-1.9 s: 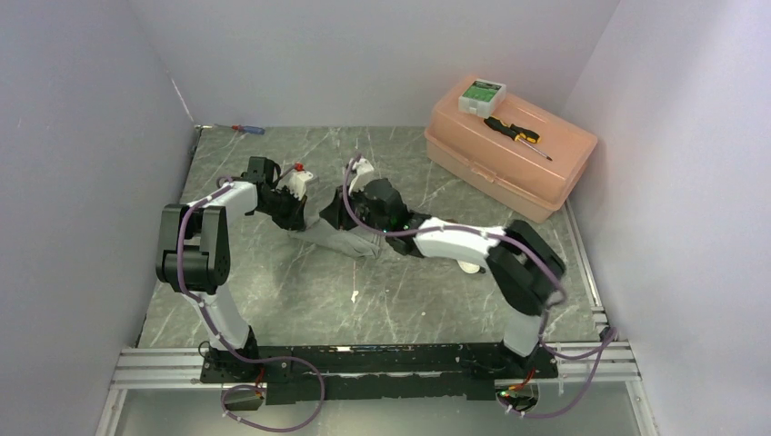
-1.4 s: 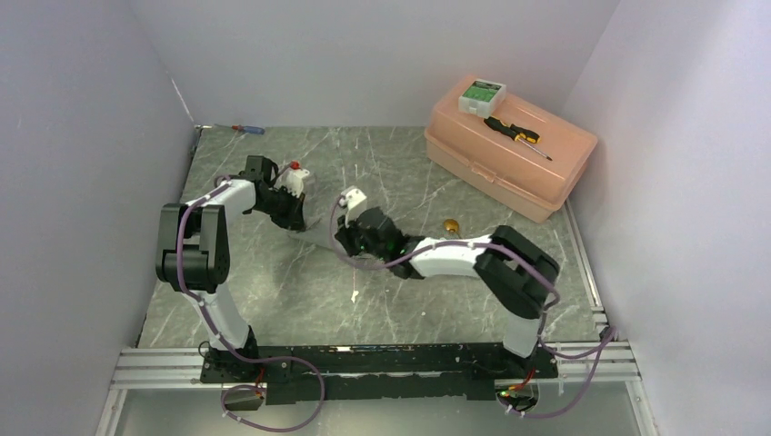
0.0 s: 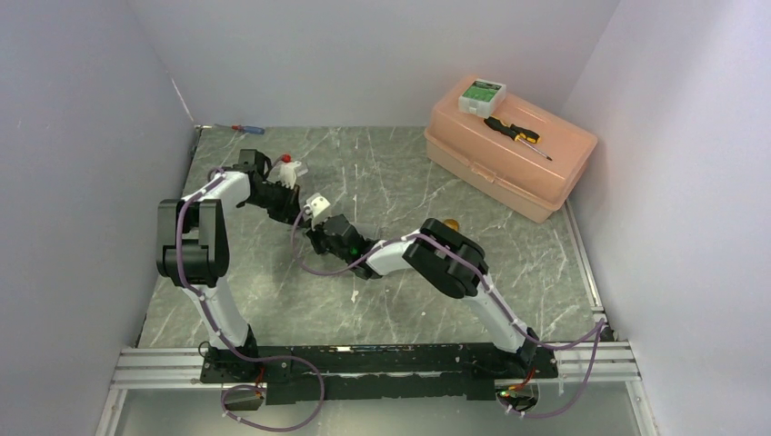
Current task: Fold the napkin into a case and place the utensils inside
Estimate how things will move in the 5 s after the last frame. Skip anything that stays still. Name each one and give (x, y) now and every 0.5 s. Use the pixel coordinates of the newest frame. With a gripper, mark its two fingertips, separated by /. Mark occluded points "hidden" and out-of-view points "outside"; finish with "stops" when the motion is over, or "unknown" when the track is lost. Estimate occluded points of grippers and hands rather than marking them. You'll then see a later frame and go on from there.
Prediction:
robot's left gripper: (305, 224)/(305, 224) (301, 222)/(301, 222) (300, 222)/(300, 222) (297, 229)/(297, 229) (297, 228)/(297, 228) (296, 228)/(297, 228) (281, 194)/(294, 215) (293, 219)/(293, 249) (291, 206)/(290, 236) (296, 208)/(290, 237) (302, 221)/(297, 233)
robot's right gripper: (306, 231)/(307, 230) (307, 223)/(307, 223) (304, 221)/(305, 220) (322, 219)/(322, 219) (303, 206)/(304, 206) (301, 219)/(301, 219) (304, 216)/(304, 216) stops

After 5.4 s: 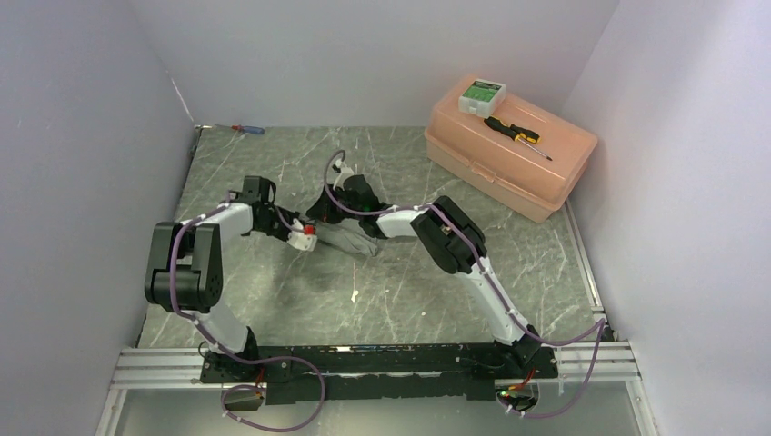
gray cloth napkin: (341, 238) (342, 250) (338, 259) (337, 260) (336, 258) (338, 269) (340, 283) (337, 274) (335, 272) stops
robot's left gripper: (299, 224)/(299, 224) (299, 238)/(299, 238) (297, 253)/(297, 253) (297, 253)/(297, 253) (296, 249)/(296, 249) (297, 257)/(297, 257) (300, 272)/(300, 272) (298, 264)/(298, 264) (297, 264)/(297, 264) (287, 255)/(295, 258) (277, 235)/(284, 239)
robot's right gripper: (309, 213)/(311, 213) (356, 229)/(374, 207) (348, 286)/(352, 250) (342, 269)/(345, 242) (345, 256)/(345, 253) (346, 278)/(346, 276) (354, 288)/(354, 284) (363, 260)/(375, 238) (326, 259)/(326, 259) (330, 279)/(330, 279) (325, 279)/(325, 278)

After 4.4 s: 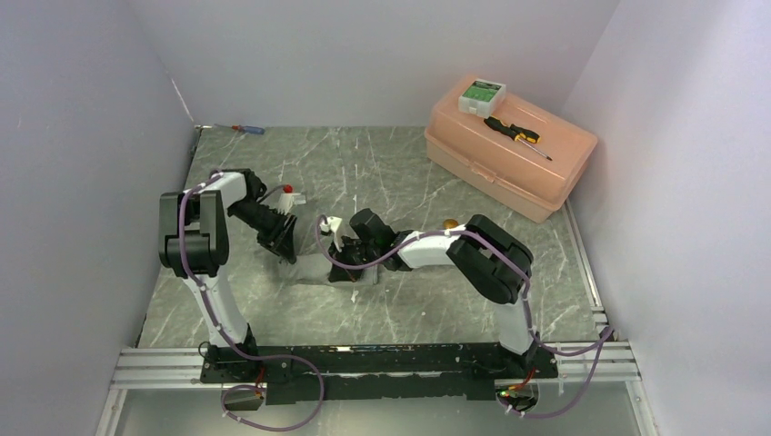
white ceramic spoon: hidden (461, 257) hidden (461, 257) (461, 257) (461, 257) (461, 257) (430, 242) (388, 223) (369, 219) (353, 218)
robot's left gripper: (289, 258)/(295, 261) (276, 235)/(286, 241) (292, 249)/(292, 249) (291, 269)/(291, 269) (283, 248)/(295, 258) (254, 215)/(275, 229) (218, 181)/(249, 198) (237, 166)/(266, 178) (306, 195)/(327, 203) (331, 194)/(339, 193) (329, 198)/(339, 197)
robot's right gripper: (330, 279)/(330, 279) (328, 280)/(328, 280) (317, 267)/(317, 267) (322, 265)/(324, 263) (389, 215)/(401, 208) (436, 240)/(451, 235) (439, 248)/(461, 242) (441, 242)/(442, 242) (381, 202)/(382, 201) (339, 201)/(341, 199) (334, 196)/(336, 195)

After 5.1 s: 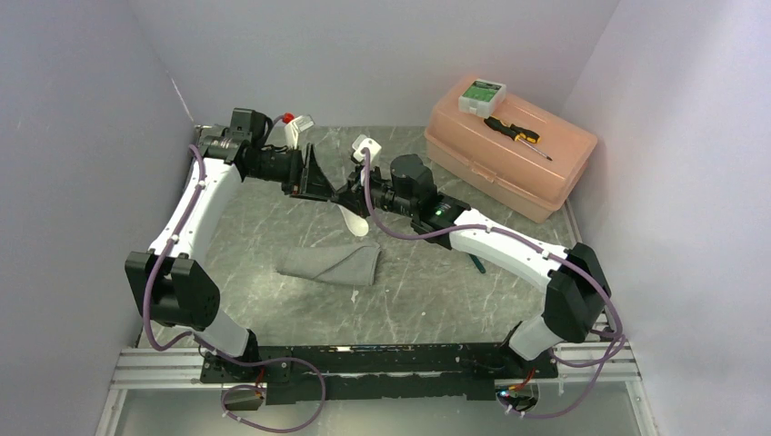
white ceramic spoon: (351, 218) (347, 216) (340, 222) (337, 225) (337, 226) (339, 224) (344, 203) (347, 191) (356, 216) (369, 252) (374, 268)
robot's left gripper: (329, 198)/(339, 196) (328, 196)/(329, 196) (324, 198)/(327, 196) (322, 200)/(325, 198) (321, 202)/(321, 202) (322, 203)/(322, 203) (324, 184)/(324, 184) (326, 171)/(326, 171) (323, 180)/(325, 178) (289, 228)/(307, 230) (280, 248)/(295, 252)
robot's right gripper: (333, 196)/(335, 194) (330, 197)/(331, 195) (320, 205)/(321, 203) (319, 206)/(320, 204) (319, 207)/(320, 205) (317, 207)/(326, 193) (361, 205)/(377, 197) (358, 200)/(367, 201) (362, 200)/(362, 200) (393, 246)/(394, 246) (395, 277)/(396, 277)

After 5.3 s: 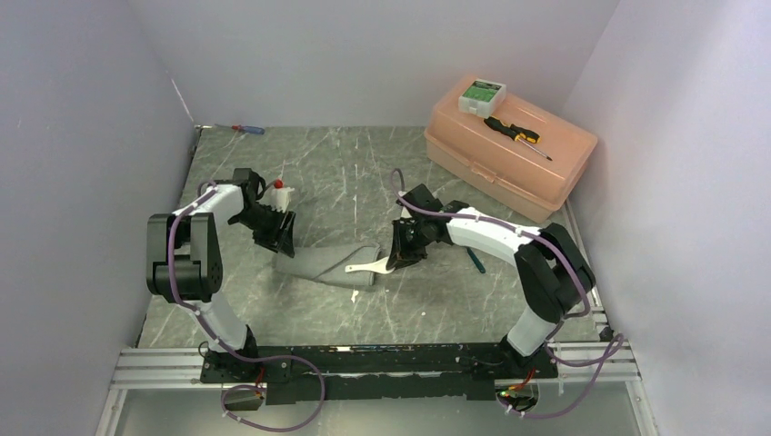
white ceramic spoon: (372, 266) (365, 267) (353, 263) (344, 259) (339, 258) stops
robot's left gripper: (283, 252)/(294, 255) (289, 256)/(293, 257) (290, 256)/(294, 257) (290, 257)/(293, 258) (290, 257)/(293, 258) (290, 257)/(292, 258) (290, 257)/(292, 258) (289, 257)/(292, 258) (272, 250)/(289, 254) (248, 221)/(271, 226) (238, 206)/(261, 209)
robot's right gripper: (389, 267)/(391, 267) (384, 266)/(385, 266) (371, 261)/(372, 261) (355, 263)/(357, 263) (358, 263)/(359, 263) (356, 259)/(357, 259) (347, 264)/(348, 264) (327, 248)/(355, 254) (397, 206)/(434, 201) (451, 223)/(484, 218) (442, 235)/(470, 233)

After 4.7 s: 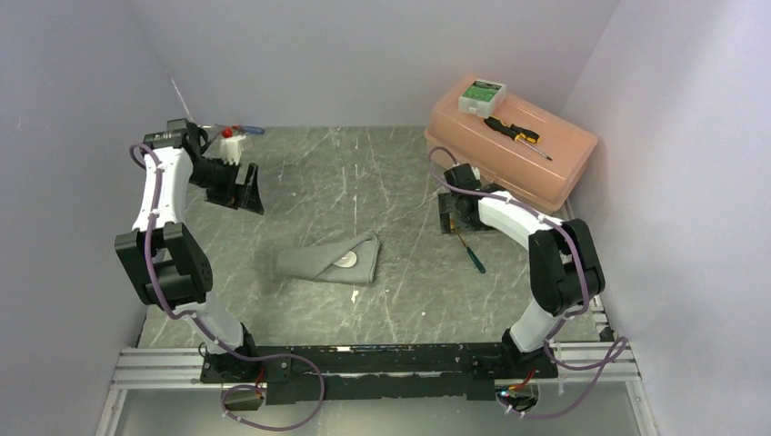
gold spoon with green handle: (466, 247) (466, 247) (449, 239) (398, 206) (348, 182) (326, 185) (307, 207) (299, 201) (298, 182) (313, 197) (342, 227)
robot's left gripper: (240, 207)/(264, 211) (236, 203)/(259, 205) (254, 224)/(275, 222) (310, 228)/(326, 236) (326, 211)/(338, 223) (328, 216)/(329, 216) (281, 206)/(282, 209) (285, 170)/(284, 172) (284, 155)/(284, 156) (280, 156)/(279, 158) (277, 168)/(285, 203)
robot's right gripper: (452, 231)/(484, 228) (447, 230)/(466, 230) (446, 224)/(447, 224) (397, 171)/(397, 171) (351, 163)/(351, 163) (331, 169)/(332, 169) (354, 160)/(374, 169) (335, 191)/(353, 198) (325, 199)/(341, 207) (325, 201)/(325, 201) (378, 207)/(378, 207)

